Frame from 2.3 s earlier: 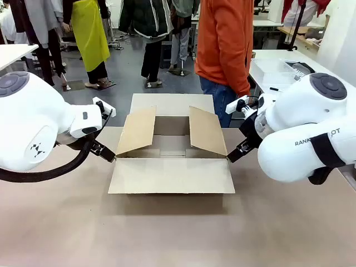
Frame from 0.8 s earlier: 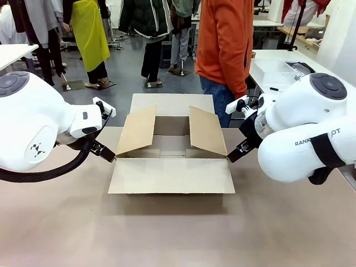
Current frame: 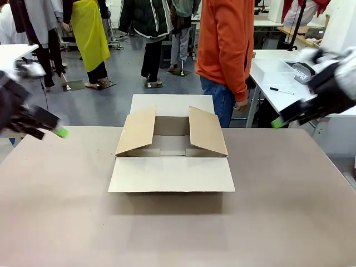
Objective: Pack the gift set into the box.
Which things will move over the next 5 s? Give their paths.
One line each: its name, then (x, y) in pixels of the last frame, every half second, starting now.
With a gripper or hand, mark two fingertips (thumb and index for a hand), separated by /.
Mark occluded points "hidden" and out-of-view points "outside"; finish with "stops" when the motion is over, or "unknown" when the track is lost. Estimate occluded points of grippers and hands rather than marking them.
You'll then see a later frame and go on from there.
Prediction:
gray zippered pouch: (303, 73) (303, 73) (303, 73) (303, 73) (303, 73) hidden hidden hidden hidden hidden (281, 58)
small white product box: (290, 64) (290, 64) (290, 64) (290, 64) (292, 57) (295, 47) hidden hidden hidden hidden hidden
hand on the left: (244, 108)/(236, 109) (244, 108)/(235, 109) (238, 109)/(228, 109) (233, 109)/(223, 109) (235, 109)/(225, 109) (238, 109)/(228, 110) (240, 108)/(231, 110) (238, 108)/(229, 110) stops
hand on the right: outside outside (276, 55)/(286, 55) (292, 63)/(305, 60) (293, 60)/(305, 53) (284, 55)/(294, 46) (270, 60)/(277, 58) (270, 63)/(279, 62) (289, 57)/(300, 53) (281, 56)/(291, 52) (274, 55)/(282, 50)
robot's left gripper: (62, 135)/(42, 136) outside outside outside (81, 96)/(68, 112) (139, 106)/(114, 118) (135, 100)/(111, 112) (168, 106)/(140, 112) (164, 119)/(137, 121) (162, 123)/(136, 122) (159, 128)/(134, 125)
robot's right gripper: (301, 123)/(278, 124) outside outside outside (266, 120)/(242, 119) (238, 128)/(212, 126) stops

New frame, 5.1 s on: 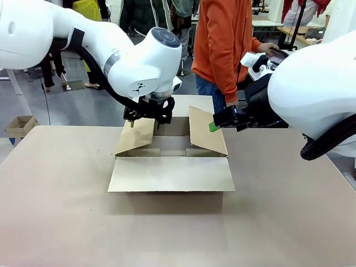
gray zippered pouch: (281, 58) (269, 66) hidden hidden hidden hidden hidden hidden hidden hidden hidden
hand on the right: (273, 55)/(280, 50) (264, 59)/(271, 58) outside (279, 58)/(287, 57) outside outside outside outside outside outside outside
robot's left gripper: (158, 129)/(133, 125) (150, 124)/(125, 120) (134, 111)/(107, 107) (115, 115)/(87, 117) (110, 122)/(85, 131) (112, 120)/(86, 127) stops
robot's right gripper: (237, 130)/(211, 128) (237, 130)/(211, 128) (237, 130)/(211, 128) (236, 130)/(211, 128) (237, 130)/(211, 128) (236, 126)/(209, 127) (229, 113)/(198, 114) (205, 112)/(177, 121) (201, 123)/(177, 129) (210, 127)/(186, 133) (213, 124)/(189, 131)

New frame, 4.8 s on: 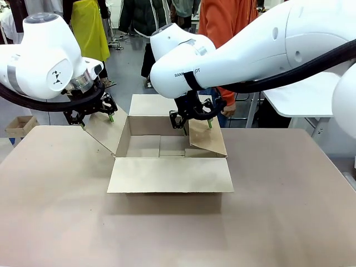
hand on the left: (232, 114)/(222, 113) (238, 112)/(229, 113) outside outside outside outside outside (242, 61)/(243, 72) (239, 64)/(240, 75) (229, 69)/(230, 80) (193, 78)/(192, 89)
robot's right gripper: (210, 127)/(187, 134) (228, 112)/(203, 120) (259, 116)/(231, 122) (265, 130)/(237, 133) (266, 128)/(238, 131) stops

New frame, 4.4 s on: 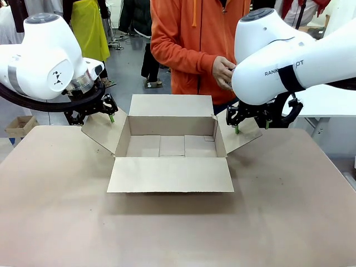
translucent plastic basket: hidden hidden hidden (172, 114) (170, 134) (169, 142) stops
gray zippered pouch: hidden hidden hidden (166, 106) (165, 128) (164, 137) stops
small white product box: hidden hidden hidden (203, 109) (201, 132) (200, 141) stops
hand on the left: (236, 67)/(238, 78) (200, 76)/(200, 87) (164, 86)/(161, 96) (136, 98)/(130, 108) (139, 122)/(129, 131) (155, 104)/(137, 116) (131, 110)/(128, 117) outside outside outside (125, 105)/(119, 116)
hand on the right: outside outside outside (210, 98)/(216, 108) (206, 122)/(214, 131) (200, 102)/(211, 122) (214, 112)/(217, 118) outside outside outside (218, 108)/(225, 122)
robot's left gripper: (112, 121)/(86, 128) (112, 121)/(86, 128) (112, 121)/(86, 128) (112, 121)/(86, 128) (112, 121)/(86, 128) (112, 121)/(86, 128) (118, 115)/(93, 124) (76, 83)/(70, 106) (31, 97)/(45, 124) (31, 91)/(42, 118) (32, 93)/(43, 120)
robot's right gripper: (266, 128)/(238, 131) (266, 128)/(238, 131) (266, 128)/(238, 131) (266, 128)/(238, 131) (266, 128)/(238, 131) (266, 128)/(238, 131) (263, 126)/(235, 127) (282, 113)/(263, 98) (302, 131)/(299, 104) (298, 120)/(293, 95) (300, 121)/(295, 96)

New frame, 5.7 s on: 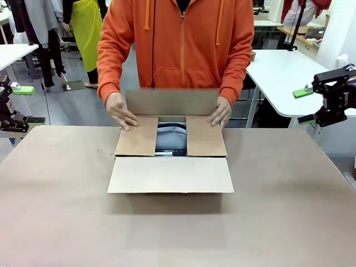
brown cardboard box: (170, 151) (174, 154) (177, 157) (180, 160) (173, 160) stops
hand on the left: (136, 118)/(137, 125) (139, 121)/(134, 129) (141, 124)/(131, 133) (144, 126)/(128, 137) (153, 122)/(136, 129) stops
hand on the right: (210, 120)/(212, 125) (210, 127)/(215, 131) (209, 135)/(218, 138) (209, 143)/(220, 144) (203, 152)/(216, 165) (199, 136)/(212, 150) (198, 125)/(209, 138) (198, 122)/(209, 135) stops
robot's left gripper: (32, 93)/(43, 120) (32, 93)/(43, 120) (32, 93)/(43, 120) (32, 93)/(43, 120) (32, 93)/(43, 120) (72, 95)/(79, 118) (68, 97)/(77, 116) (127, 91)/(130, 88) (133, 100)/(134, 89) (151, 135)/(152, 113) (148, 142)/(149, 122)
robot's right gripper: (299, 121)/(295, 96) (299, 121)/(295, 96) (299, 121)/(295, 96) (299, 121)/(295, 96) (299, 121)/(295, 96) (263, 119)/(253, 101) (253, 118)/(244, 105) (201, 100)/(204, 101) (197, 101)/(205, 105) (192, 118)/(203, 133) (184, 134)/(193, 151)

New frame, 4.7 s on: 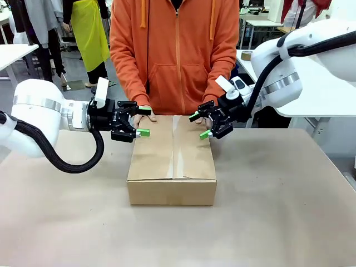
brown tape roll: (248, 56) (248, 56) (248, 56) (248, 56) (248, 56) (248, 56) (248, 56) (251, 54) (226, 60) (200, 66) (185, 72)
hand on the left: (155, 121)/(137, 131) (155, 121)/(137, 130) (155, 121)/(137, 129) (155, 121)/(137, 129) (151, 113)/(144, 117) outside (202, 119)/(196, 122) (217, 100)/(207, 101) (194, 74)/(187, 77) (171, 48)/(167, 53) (156, 27)/(155, 36)
hand on the right: (198, 122)/(209, 133) (198, 122)/(209, 132) (198, 122)/(209, 131) (198, 122)/(209, 131) (201, 113)/(206, 119) (216, 105)/(221, 110) (234, 58)/(240, 55) (246, 53)/(255, 53) (224, 53)/(230, 59) (201, 53)/(204, 64) (188, 57)/(191, 70)
robot's left gripper: (150, 133)/(151, 113) (148, 152)/(150, 133) (150, 155)/(153, 136) stops
robot's right gripper: (189, 122)/(199, 138) (188, 141)/(196, 158) (198, 135)/(201, 151) stops

